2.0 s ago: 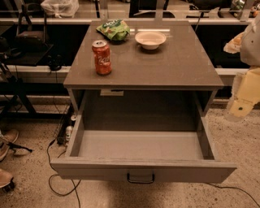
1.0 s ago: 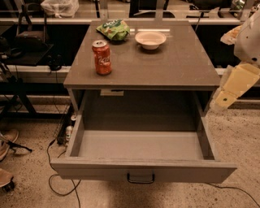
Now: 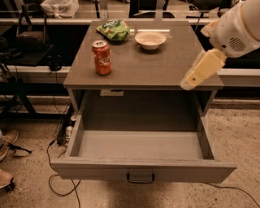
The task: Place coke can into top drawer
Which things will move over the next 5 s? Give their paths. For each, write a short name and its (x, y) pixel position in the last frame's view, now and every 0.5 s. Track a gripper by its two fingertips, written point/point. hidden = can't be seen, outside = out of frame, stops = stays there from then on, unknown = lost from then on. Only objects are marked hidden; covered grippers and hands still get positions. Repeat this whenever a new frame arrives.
red coke can: (102, 58) (102, 58) (102, 58) (102, 58) (102, 58) (102, 58) (102, 58) (99, 59) (100, 60) (102, 59) (108, 53)
robot gripper with yellow fingers: (184, 87)/(201, 31) (157, 70)/(181, 29) (126, 61)/(155, 28) (122, 60)/(151, 30) (102, 60)/(130, 35) (89, 57)/(116, 35) (76, 55)/(104, 36) (82, 51)/(97, 43) (85, 53)/(100, 44) (88, 51)/(102, 43) (93, 45)/(108, 37)

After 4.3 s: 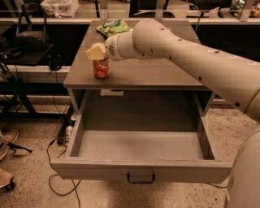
red coke can: (100, 61) (106, 55) (112, 49) (120, 51) (133, 70) (141, 86) (139, 94) (136, 107) (130, 119) (127, 123) (128, 123)
robot gripper with yellow fingers: (86, 53)/(100, 45) (91, 47)/(106, 39) (96, 42)/(111, 32) (104, 44)/(119, 35) (117, 63)/(133, 54) (126, 78)/(141, 69) (124, 86)/(139, 78) (122, 100)/(136, 92) (118, 112)/(131, 104) (116, 115)/(128, 109) (117, 116)/(129, 109)

